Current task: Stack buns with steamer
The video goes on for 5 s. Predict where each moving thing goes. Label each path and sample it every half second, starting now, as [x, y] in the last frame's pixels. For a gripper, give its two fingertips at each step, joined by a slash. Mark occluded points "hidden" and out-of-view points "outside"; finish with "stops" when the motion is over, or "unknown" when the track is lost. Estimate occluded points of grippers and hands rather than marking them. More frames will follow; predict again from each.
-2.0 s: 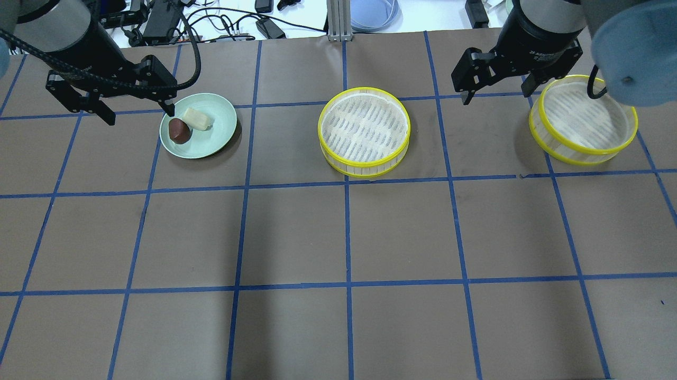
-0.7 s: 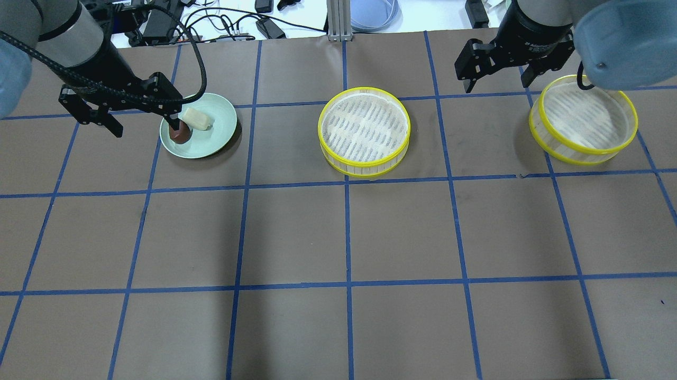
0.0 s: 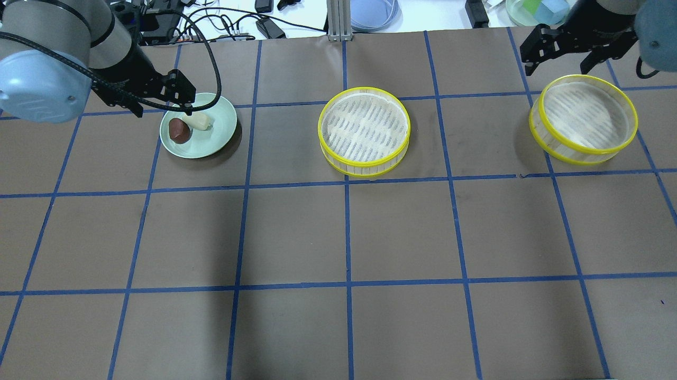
white bun: [197, 118] [197, 119] [197, 119] [197, 119] [198, 119] hidden hidden hidden hidden [341, 135] [341, 137]
robot's left gripper: [144, 116]/[189, 114] [151, 114]/[190, 114] [170, 114]/[204, 117] [184, 122]/[212, 126] [198, 126]/[203, 127] [192, 109]/[196, 110] [215, 92]/[218, 92] [284, 95]/[287, 94] [335, 121]/[338, 120] [342, 138]/[348, 134] [326, 135]/[352, 119]
robot's right gripper: [529, 73]/[580, 72] [574, 85]/[621, 84] [604, 90]/[649, 89] [624, 99]/[664, 96] [628, 109]/[665, 104] [624, 114]/[658, 109] [622, 118]/[651, 114] [626, 119]/[643, 117] [630, 119]/[636, 119] [636, 116]/[639, 116] [638, 107]/[642, 106]

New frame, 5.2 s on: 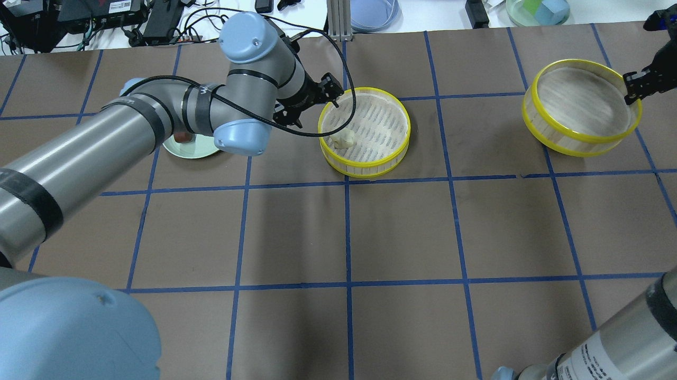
yellow-rimmed steamer basket: [582, 108] [527, 88] [449, 83] [400, 100] [367, 111] [366, 113] [366, 116] [366, 117] [364, 119] stops
robot's left gripper: [301, 126]/[334, 107] [218, 114]/[255, 106] [172, 122]/[209, 117] [169, 141]/[203, 136] [171, 149]/[201, 145] [183, 148]/[191, 146] [182, 134]/[187, 133] [186, 116]/[190, 115] [198, 102]/[202, 101] [219, 95]/[223, 93] [228, 90]/[232, 88]
robot's right gripper: [629, 101]/[632, 101] [577, 83]/[581, 83] [495, 79]/[499, 79] [428, 101]/[432, 101] [417, 111]/[421, 111] [415, 113]/[419, 113] [414, 117]/[418, 117] [414, 119]/[417, 119] [412, 121]/[416, 121] [405, 122]/[409, 122] [402, 121]/[411, 121]

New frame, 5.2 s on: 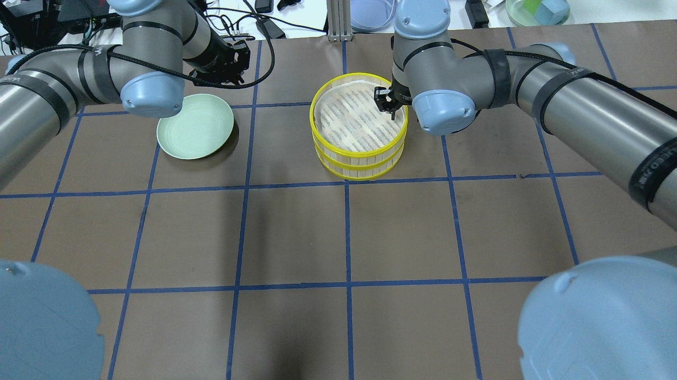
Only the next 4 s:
robot's left gripper: [239, 84]/[242, 82] [287, 86]/[290, 82] [338, 109]/[341, 105] [344, 124]/[354, 114] [314, 119]/[343, 93] [264, 105]/[299, 85] [181, 99]/[221, 87] [120, 103]/[167, 92] [90, 105]/[143, 98]
robot's right gripper: [398, 117]/[415, 118] [405, 103]/[448, 104] [433, 112]/[488, 113] [446, 117]/[508, 118] [450, 112]/[512, 113] [461, 100]/[522, 101] [465, 95]/[525, 94] stops

